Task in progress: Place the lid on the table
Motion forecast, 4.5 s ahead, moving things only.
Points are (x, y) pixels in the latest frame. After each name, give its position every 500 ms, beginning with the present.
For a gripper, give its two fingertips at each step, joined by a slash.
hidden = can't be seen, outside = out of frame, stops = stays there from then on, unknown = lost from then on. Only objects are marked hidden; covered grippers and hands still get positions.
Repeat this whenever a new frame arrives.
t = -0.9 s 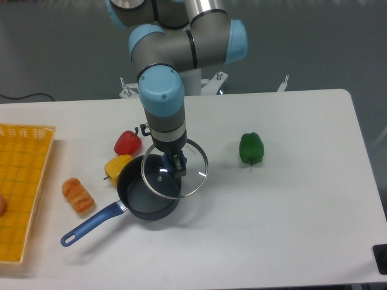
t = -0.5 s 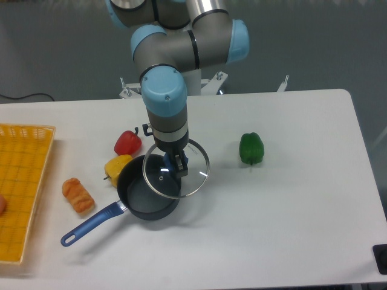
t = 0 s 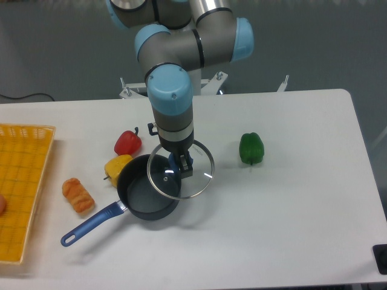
glass lid with blue knob: (181, 169) (191, 179) (205, 190) (211, 195) (218, 198) (218, 200) (218, 202) (217, 202) stops
gripper: (184, 173)/(177, 152) (195, 184)/(187, 163) (209, 193)/(201, 172) (215, 199)/(207, 178) (223, 202)/(214, 182) (223, 208)/(215, 187) (223, 207)/(215, 186) (222, 207)/(214, 187) (219, 208)/(212, 187) (218, 209)/(211, 187)

